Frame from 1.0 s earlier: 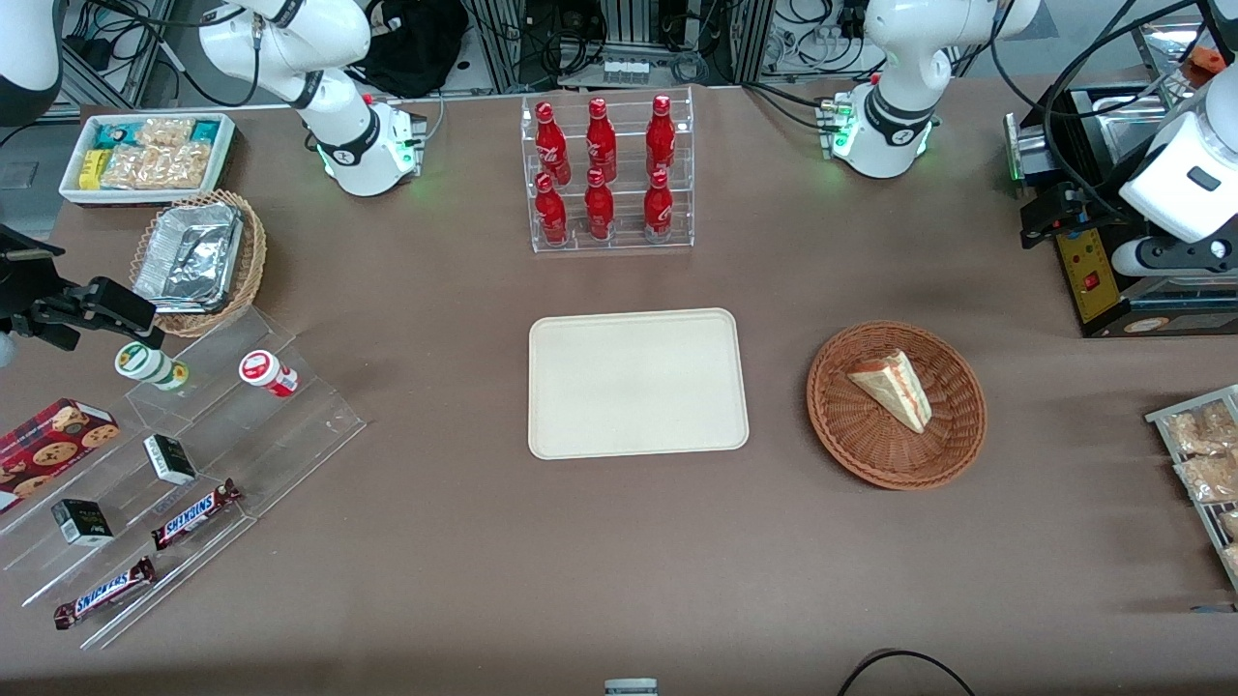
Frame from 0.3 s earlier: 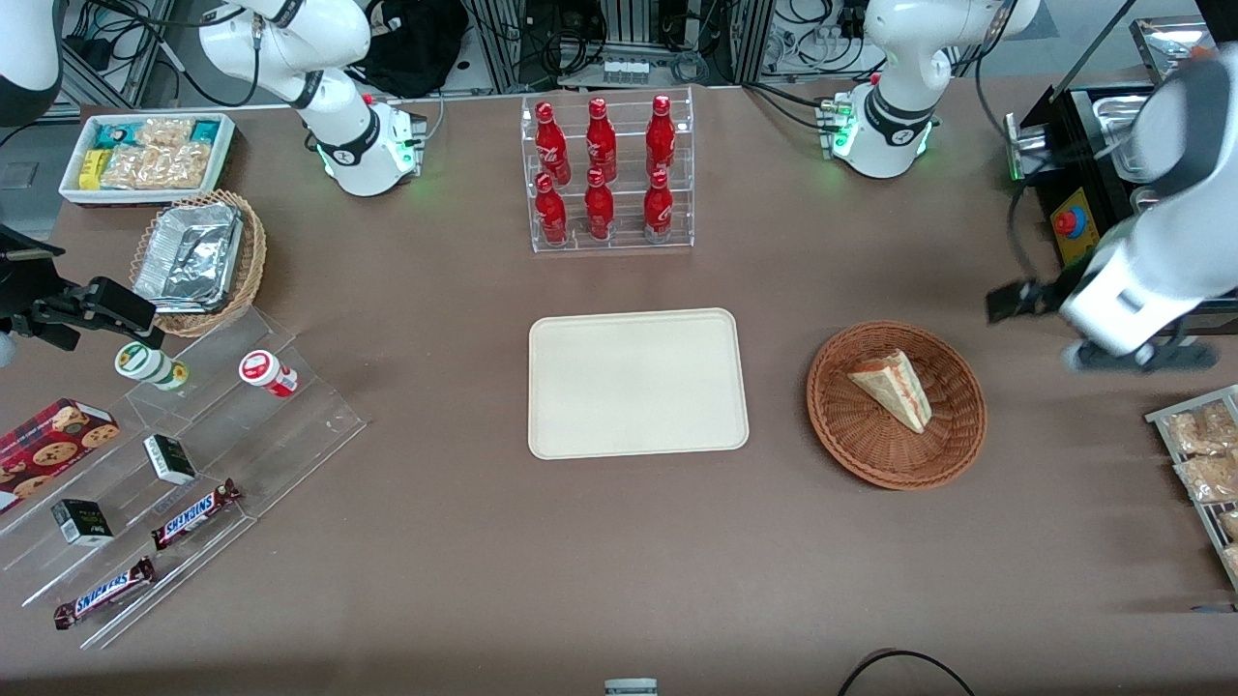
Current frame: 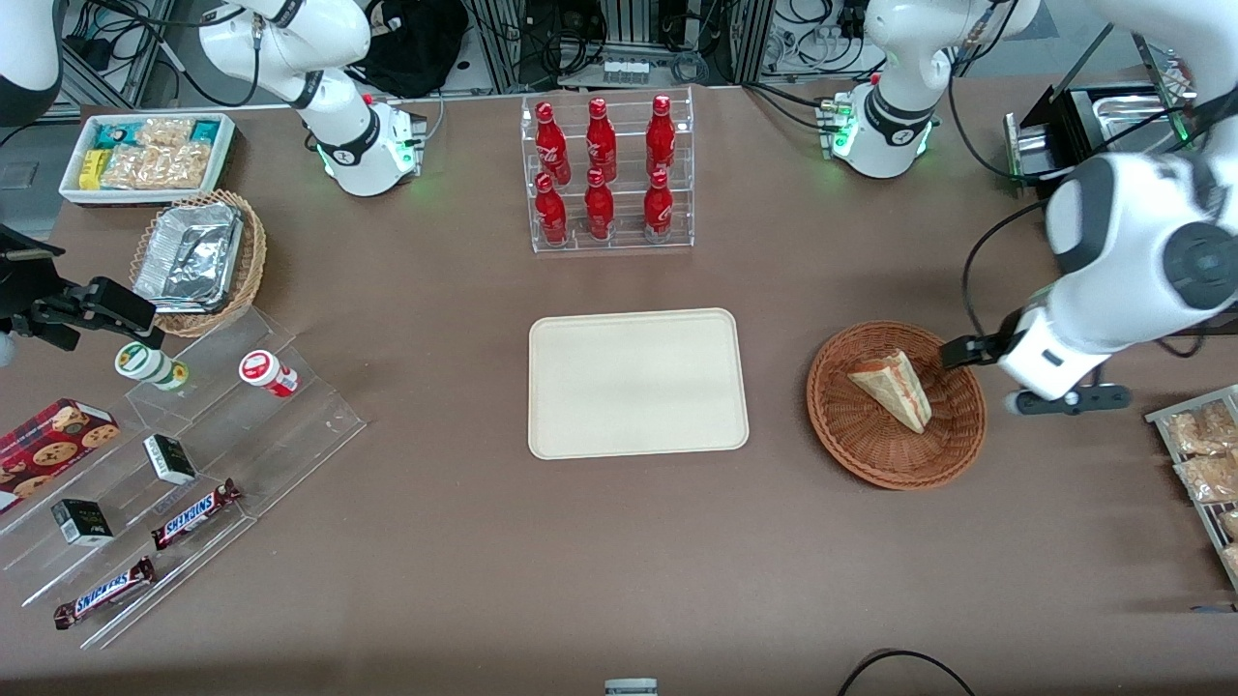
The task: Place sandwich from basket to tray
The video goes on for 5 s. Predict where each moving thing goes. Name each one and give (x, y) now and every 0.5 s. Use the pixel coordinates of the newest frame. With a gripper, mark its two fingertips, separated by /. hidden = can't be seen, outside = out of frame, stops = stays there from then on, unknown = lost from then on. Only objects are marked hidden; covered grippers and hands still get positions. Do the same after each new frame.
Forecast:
triangular sandwich: (894, 389) (894, 389) (895, 390) (896, 393) (899, 395) (839, 392) (707, 392) (654, 385) (641, 373) stops
gripper: (945, 366)/(1008, 360) (888, 390)/(929, 360) (880, 387)/(913, 351) (875, 387)/(901, 357) (891, 383)/(900, 372) (820, 366)/(828, 360) (690, 354)/(699, 351) (649, 354)/(657, 353) (638, 345)/(647, 344) (616, 352)/(652, 349) (671, 352)/(729, 335)

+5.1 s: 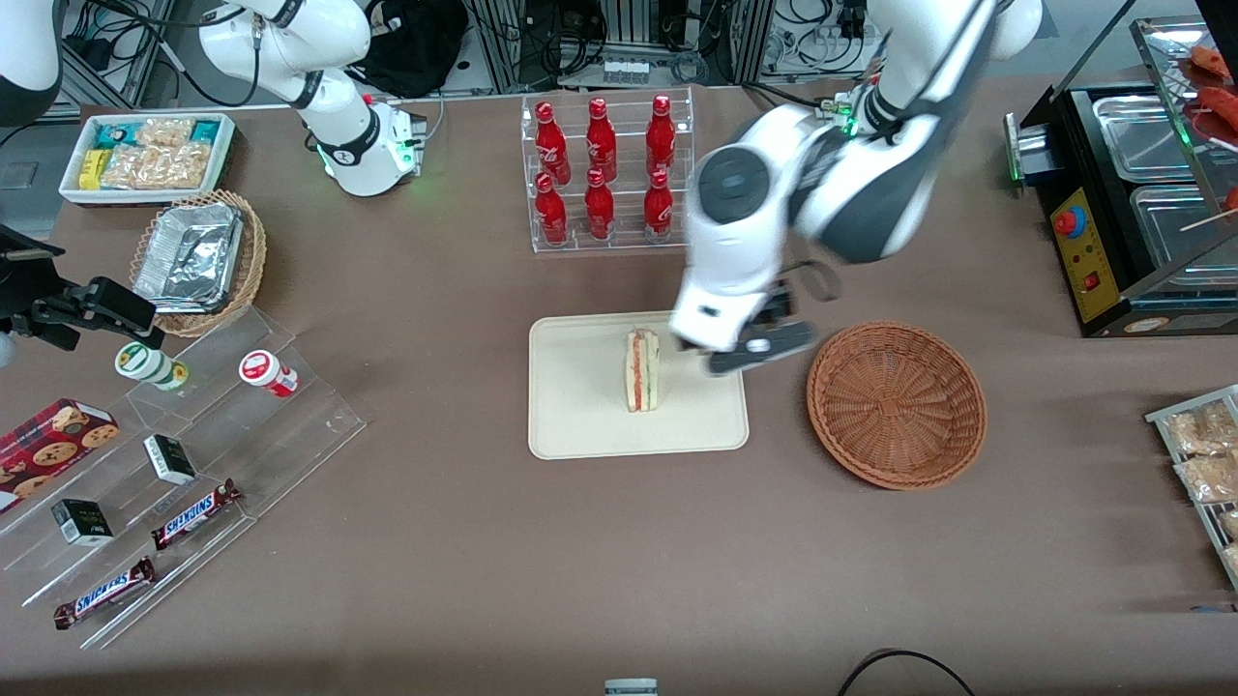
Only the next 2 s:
gripper: (704, 349)/(764, 329) (886, 311)/(957, 290) (1001, 260)/(1080, 253) (1026, 252)/(1107, 247) (1020, 274)/(1100, 273)

